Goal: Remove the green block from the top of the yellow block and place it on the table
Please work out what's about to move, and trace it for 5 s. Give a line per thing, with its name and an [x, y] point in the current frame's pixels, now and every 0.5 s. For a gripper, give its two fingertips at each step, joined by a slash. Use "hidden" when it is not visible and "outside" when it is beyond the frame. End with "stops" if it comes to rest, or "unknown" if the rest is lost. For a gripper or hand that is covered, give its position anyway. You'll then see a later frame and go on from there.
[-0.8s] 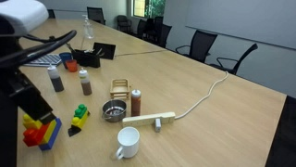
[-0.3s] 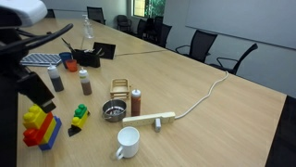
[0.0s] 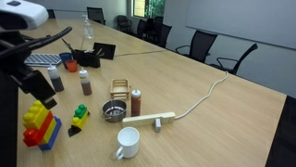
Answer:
gripper: [52, 105]/[31, 92] [52, 105]/[31, 92] [59, 90]/[36, 84] [71, 94]/[49, 93] [76, 97]/[54, 97] [80, 102]/[59, 101] [87, 106]/[67, 106] [89, 111]/[70, 110] [88, 112]/[73, 111] [85, 112]/[78, 112] [85, 112]/[78, 112]

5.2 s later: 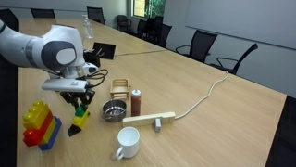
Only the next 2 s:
green toy block: [81, 110] [78, 102] [63, 98] [62, 104] [63, 108]
gripper: [85, 111]/[78, 110] [82, 103]/[75, 103] [69, 99]/[61, 99] [66, 105]/[59, 106] [70, 103]/[58, 104]

